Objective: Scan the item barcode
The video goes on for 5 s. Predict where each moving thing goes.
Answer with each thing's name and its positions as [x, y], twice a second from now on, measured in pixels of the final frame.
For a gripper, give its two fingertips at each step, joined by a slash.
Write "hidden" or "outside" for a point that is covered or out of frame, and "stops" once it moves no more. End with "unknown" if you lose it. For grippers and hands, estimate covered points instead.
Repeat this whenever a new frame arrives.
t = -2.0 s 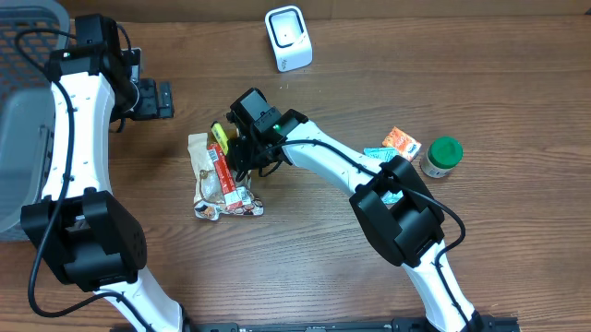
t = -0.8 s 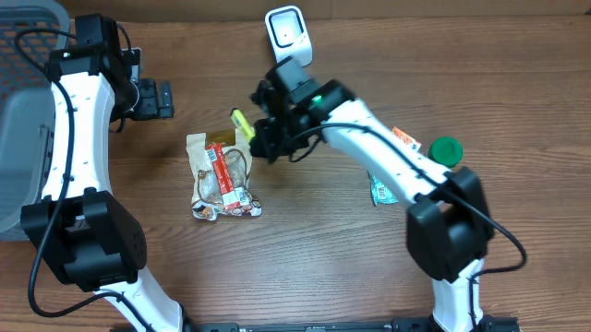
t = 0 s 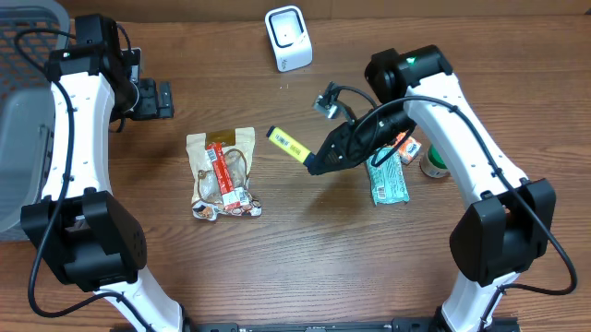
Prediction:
yellow highlighter: [294, 149] [284, 159] [288, 154] [300, 91] hidden hidden hidden [298, 32] stops
robot's right gripper: [312, 173]/[313, 172] [302, 184]/[303, 183] [304, 179]/[306, 178] [314, 118]/[317, 117] [320, 49]/[324, 48] [322, 25]/[325, 23] [317, 17]/[320, 14] [316, 43]/[318, 40] stops

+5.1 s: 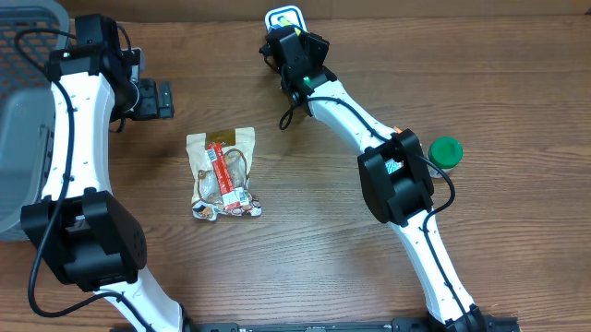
yellow highlighter: [298, 31] [300, 27] [303, 23] [306, 20] [305, 26] [307, 23] [330, 18] [357, 22] hidden [408, 157] [418, 172]
robot's right gripper: [317, 45]/[318, 42] [318, 48]/[319, 45] [319, 51]/[320, 48] [327, 31]/[328, 28] [324, 40]/[325, 37] [319, 33]/[321, 30] [342, 29]/[345, 27] [380, 98]/[384, 96] [414, 143]/[418, 143] [403, 167]/[413, 167] [380, 151]/[406, 154]

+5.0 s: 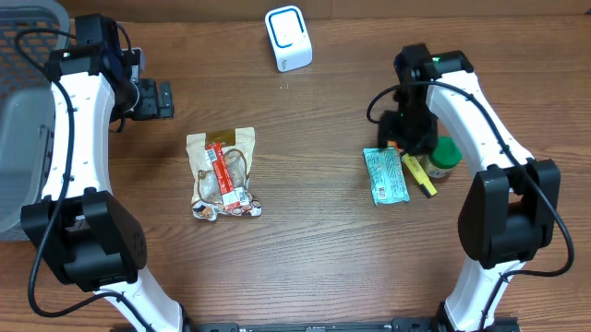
red stick packet: [223, 175] [223, 175] [223, 175] hidden [247, 173] [280, 161] [301, 160] [305, 160] [306, 160] [308, 158] [310, 154]
robot's right gripper: [380, 151]/[406, 154] [276, 134]/[301, 132] [217, 187]/[238, 177] [226, 190]/[230, 188] [242, 180]/[242, 180] [289, 174]/[289, 174] [306, 168]/[315, 165] [305, 172]/[321, 168] [307, 181]/[318, 179] [308, 180]/[309, 180] [305, 181]/[305, 181]

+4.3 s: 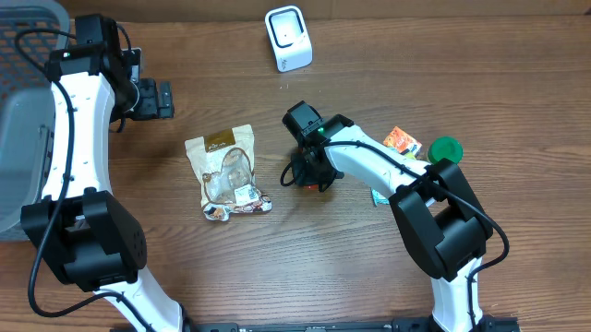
red stick packet: [307, 160] [309, 156] [311, 151] [307, 149] [276, 160] [246, 171] [223, 181] [232, 185] [240, 190] [244, 192] [247, 194]
robot's right gripper: [308, 180]/[311, 180] [306, 181]/[306, 181] [308, 183]/[308, 183] [317, 166]/[317, 166] [300, 174]/[300, 174] [253, 195]/[253, 195] [250, 198]/[250, 198] [258, 201]/[258, 201] [263, 211]/[267, 205] [265, 208]/[277, 196] [264, 202]/[280, 193]

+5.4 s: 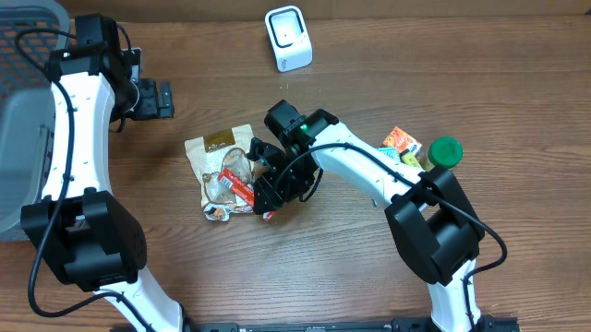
red stick packet: [247, 194] [247, 194] [246, 195] [245, 195] [244, 196] [246, 196] [237, 151] [278, 48] hidden hidden [300, 23]
robot's right gripper: [258, 212]/[274, 202] [256, 212]/[271, 202] [256, 219]/[268, 211] [262, 217]/[263, 217] [262, 217]/[262, 217] [263, 218]/[263, 218] [254, 175]/[254, 175] [291, 77]/[291, 77] [326, 19]/[326, 19] [319, 37]/[319, 37] [324, 51]/[324, 51]

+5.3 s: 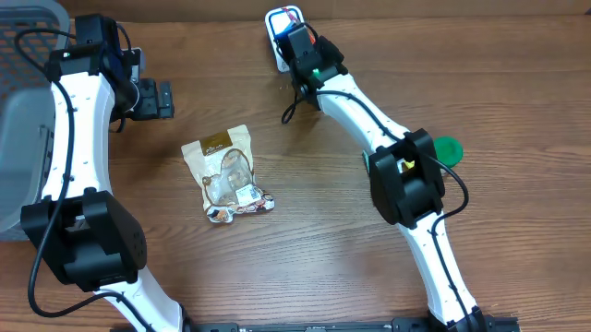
red stick packet: [304, 30] [300, 36] [295, 40] [296, 40] [302, 38] [303, 35] [303, 33] [311, 19] [319, 5] hidden [392, 155]
robot's right gripper: [325, 56]/[325, 56] [327, 55]/[327, 55] [320, 60]/[320, 60] [321, 60]/[321, 60] [326, 53]/[326, 53] [327, 52]/[328, 52] [328, 52]/[328, 52] [328, 47]/[328, 47] [362, 41]/[362, 41] [389, 120]/[389, 120] [398, 157]/[400, 157]

